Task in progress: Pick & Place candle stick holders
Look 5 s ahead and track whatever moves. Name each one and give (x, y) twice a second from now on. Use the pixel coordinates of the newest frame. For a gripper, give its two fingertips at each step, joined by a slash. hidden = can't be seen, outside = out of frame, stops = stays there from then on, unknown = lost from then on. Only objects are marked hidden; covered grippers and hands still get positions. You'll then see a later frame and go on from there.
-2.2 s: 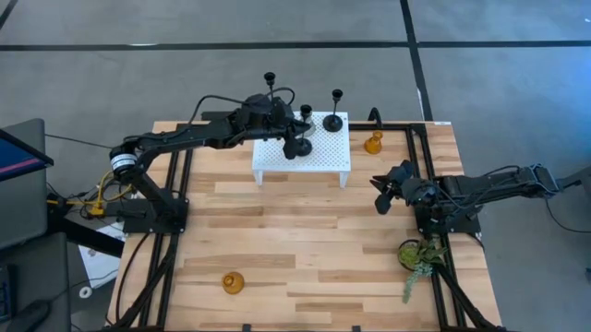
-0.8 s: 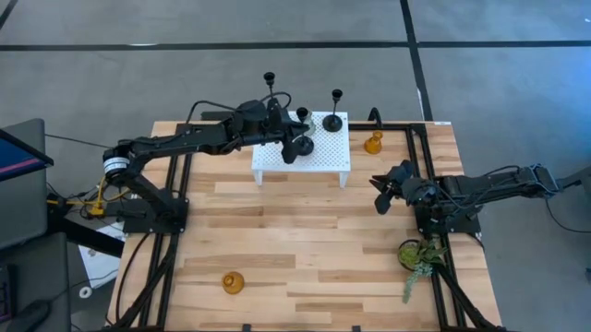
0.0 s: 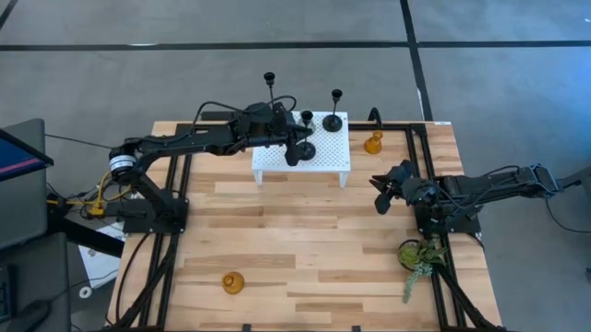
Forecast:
robot's left gripper: (310, 131)/(311, 132) (310, 131)/(311, 133) (310, 129)/(311, 134) (302, 121)/(305, 130) (272, 136)/(274, 142) (263, 174)/(263, 175) (262, 178)/(262, 178) (258, 164)/(258, 164) stops
robot's right gripper: (370, 180)/(372, 177) (370, 180)/(372, 177) (369, 181)/(371, 178) (369, 184)/(371, 181) (370, 185)/(372, 182) (372, 181)/(374, 178) (371, 174)/(374, 171) (378, 171)/(381, 169) (370, 160)/(386, 156) (365, 146)/(383, 144) (363, 140)/(380, 138)

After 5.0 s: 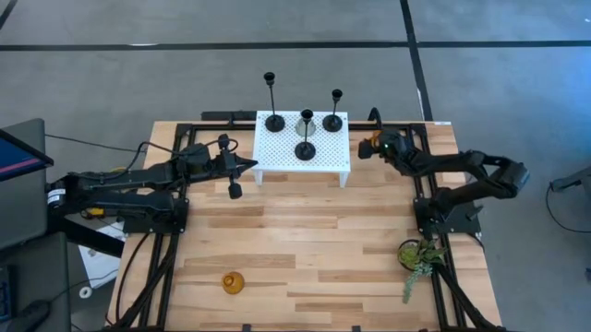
amber glass candle holder: (374, 143) (374, 143) (374, 143) (377, 141) (378, 136) (349, 145) (335, 145) (331, 143) (331, 145) stops
robot's right gripper: (363, 140)/(380, 138) (365, 136)/(379, 135) (368, 135)/(375, 135) (370, 141)/(377, 140) (372, 132)/(380, 130) (345, 138)/(352, 134) (330, 139)/(337, 134) (326, 138)/(332, 133) stops

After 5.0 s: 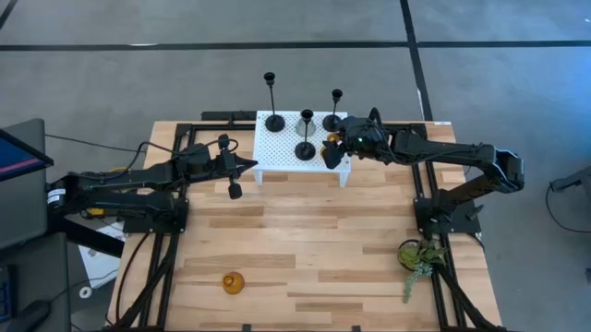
robot's left gripper: (257, 162)/(257, 163) (257, 162)/(257, 163) (257, 162)/(257, 162) (255, 172)/(255, 172) (241, 211)/(241, 211) (222, 249)/(222, 249) (219, 266)/(219, 266) (217, 270)/(216, 270) (215, 270)/(215, 270) (218, 267)/(218, 267) (225, 261)/(220, 268)
robot's right gripper: (324, 142)/(332, 136) (323, 141)/(333, 131) (341, 138)/(350, 129) (363, 143)/(363, 142) (356, 163)/(356, 163) (338, 177)/(338, 177) stops

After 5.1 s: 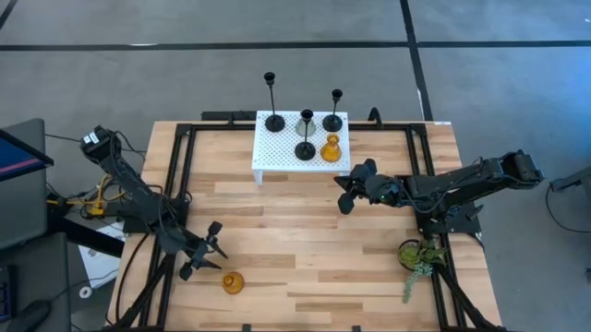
amber glass candle holder: (233, 282) (233, 282) (233, 282) (233, 282) (233, 281) (233, 279) (242, 262) (258, 238) (270, 195) (270, 155) (274, 146)
robot's left gripper: (227, 260)/(221, 269) (234, 265)/(222, 282) (239, 269)/(225, 289) (243, 274)/(230, 294) (241, 277)/(232, 291) (241, 276)/(237, 285) (249, 254)/(247, 263) (267, 234)/(265, 243) (280, 185)/(281, 194) (272, 139)/(276, 146) (281, 136)/(285, 142)

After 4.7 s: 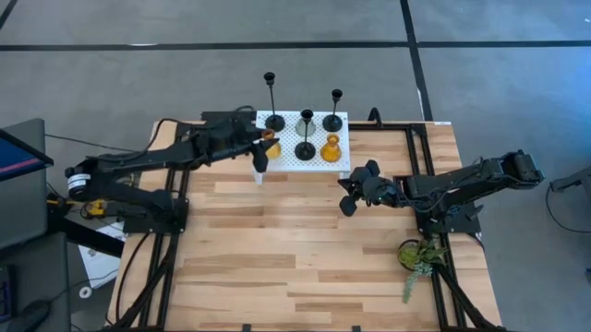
robot's left gripper: (274, 132)/(278, 139) (282, 136)/(286, 143) (281, 133)/(285, 140) (279, 134)/(284, 142) (278, 132)/(286, 143) (275, 124)/(285, 140) (270, 128)/(278, 147) (272, 163)/(272, 165) (272, 173)/(272, 173) (273, 173)/(273, 174) (266, 186)/(266, 186)

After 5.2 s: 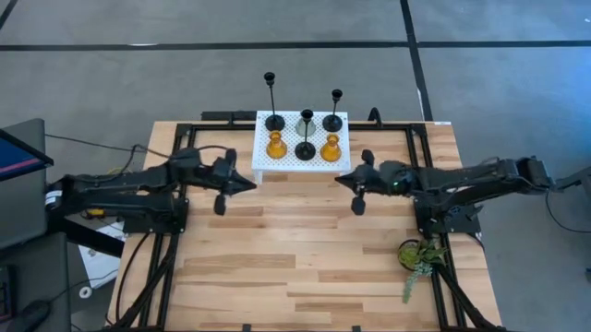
robot's left gripper: (257, 186)/(257, 186) (238, 190)/(238, 190) (233, 191)/(233, 191) (233, 191)/(233, 191) (234, 192)/(234, 193) (235, 194)/(235, 194) (235, 194)/(235, 194) (235, 194)/(235, 194) (234, 193)/(234, 194) (225, 192)/(225, 192) (234, 182)/(234, 182)
robot's right gripper: (335, 180)/(335, 180) (356, 176)/(356, 176) (374, 175)/(374, 175) (385, 172)/(385, 172) (387, 174)/(387, 174) (373, 187)/(373, 187) (373, 202)/(373, 202) (374, 213)/(374, 213) stops

